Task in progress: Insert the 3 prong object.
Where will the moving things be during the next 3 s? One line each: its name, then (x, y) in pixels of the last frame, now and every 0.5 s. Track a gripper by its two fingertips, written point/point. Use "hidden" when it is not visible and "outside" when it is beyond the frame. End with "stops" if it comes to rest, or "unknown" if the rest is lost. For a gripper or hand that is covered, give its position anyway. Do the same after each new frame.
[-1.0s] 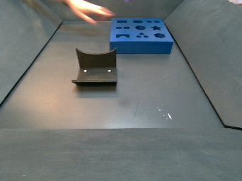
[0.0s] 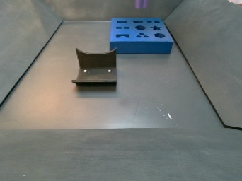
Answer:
purple three-prong peg: (143, 0) (151, 1) (150, 8) (146, 14) (146, 16) (144, 19) (144, 21)
robot gripper: outside outside outside (141, 1)/(158, 2) (140, 3)/(157, 5) (138, 8)/(155, 10) (138, 12)/(154, 13)

